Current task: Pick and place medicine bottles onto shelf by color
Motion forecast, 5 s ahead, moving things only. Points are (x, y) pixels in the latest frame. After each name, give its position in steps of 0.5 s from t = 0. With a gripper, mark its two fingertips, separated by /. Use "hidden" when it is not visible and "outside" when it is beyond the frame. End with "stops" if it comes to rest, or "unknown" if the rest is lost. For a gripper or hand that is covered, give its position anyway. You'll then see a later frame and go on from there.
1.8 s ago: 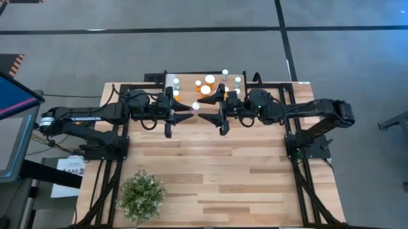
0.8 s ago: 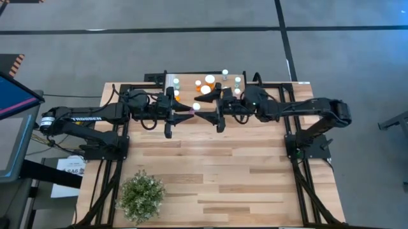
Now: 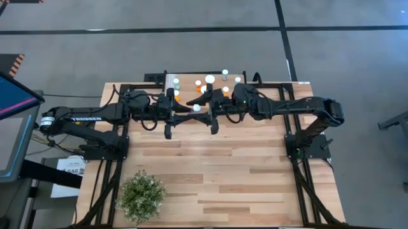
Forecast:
pink bottle with white cap: (194, 111) (194, 111) (194, 111) (194, 111) (194, 110) (194, 107) (194, 98) (191, 94) (188, 94) stops
robot's left gripper: (193, 111)/(193, 115) (193, 111)/(193, 116) (193, 111)/(193, 115) (193, 111)/(193, 115) (193, 110)/(193, 116) (184, 104)/(186, 114) (174, 103)/(176, 114) (169, 105)/(171, 115) stops
robot's right gripper: (187, 115)/(187, 103) (189, 116)/(187, 109) (193, 118)/(192, 106) (193, 114)/(192, 106) (193, 113)/(193, 107) (194, 109)/(193, 104) (191, 101)/(192, 95) (186, 94)/(188, 89) (185, 94)/(188, 90) stops

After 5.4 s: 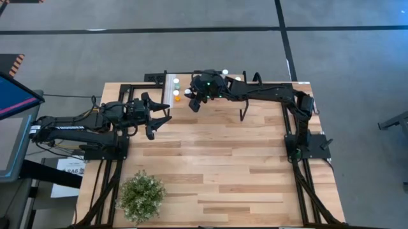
robot's left gripper: (170, 106)/(172, 116) (170, 106)/(172, 116) (170, 106)/(172, 116) (170, 106)/(172, 116) (170, 106)/(172, 116) (170, 106)/(172, 116) (170, 106)/(172, 116) (170, 106)/(172, 116) (168, 107)/(169, 117) (150, 110)/(150, 120) (155, 115)/(156, 125)
robot's right gripper: (185, 95)/(187, 90) (182, 96)/(185, 91) (183, 95)/(188, 91) (186, 96)/(190, 92) (185, 98)/(190, 94) (186, 97)/(191, 94) (186, 98)/(192, 93) (185, 101)/(192, 94) (191, 102)/(198, 93) (212, 115)/(217, 105) (246, 131)/(246, 127)

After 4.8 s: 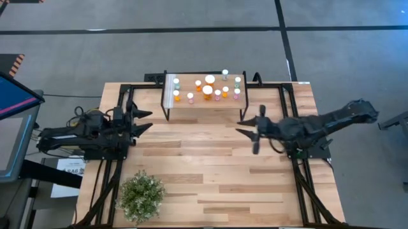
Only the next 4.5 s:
robot's left gripper: (152, 113)/(153, 123) (158, 122)/(158, 128) (160, 132)/(160, 132) (155, 135)/(155, 135) (159, 139)/(159, 139) (160, 132)/(160, 132) stops
robot's right gripper: (234, 128)/(235, 121) (258, 131)/(258, 129) (262, 135)/(262, 135) (260, 136)/(260, 136) (260, 137)/(260, 137) (257, 139)/(257, 137) stops

